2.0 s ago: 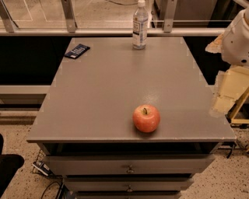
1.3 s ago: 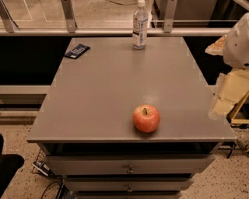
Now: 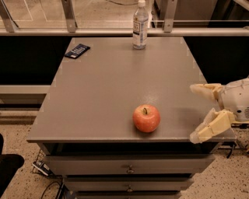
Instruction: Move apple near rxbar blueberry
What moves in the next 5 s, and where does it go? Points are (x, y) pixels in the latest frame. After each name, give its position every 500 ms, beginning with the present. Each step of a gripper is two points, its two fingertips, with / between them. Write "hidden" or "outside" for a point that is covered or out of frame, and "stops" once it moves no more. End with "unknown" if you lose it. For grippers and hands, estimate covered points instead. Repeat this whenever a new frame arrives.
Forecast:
red apple: (146, 119) (146, 119) (146, 119) (146, 119) (145, 119) (144, 121) (140, 124) (140, 124) (137, 115) (133, 102) (129, 89)
robot gripper: (191, 87)/(192, 140) (187, 88)/(187, 141) (179, 91)/(177, 144) (169, 94)/(167, 149) (156, 98)/(155, 150) (142, 103)/(141, 150) (134, 111)/(133, 141) (133, 111)/(132, 139) (131, 104)/(129, 128) (128, 92)/(126, 113) (124, 81)/(122, 98)

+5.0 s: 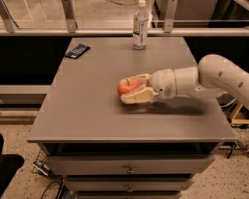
red apple: (129, 89) (119, 73) (112, 61) (111, 55) (109, 54) (105, 51) (101, 48) (98, 49) stops
robot gripper: (124, 81)/(122, 98) (116, 66)/(112, 81) (110, 56)/(105, 69) (109, 50)/(103, 62) (108, 49)/(102, 61) (104, 45)/(98, 58) (100, 42)/(94, 54) (97, 44)/(91, 56) stops

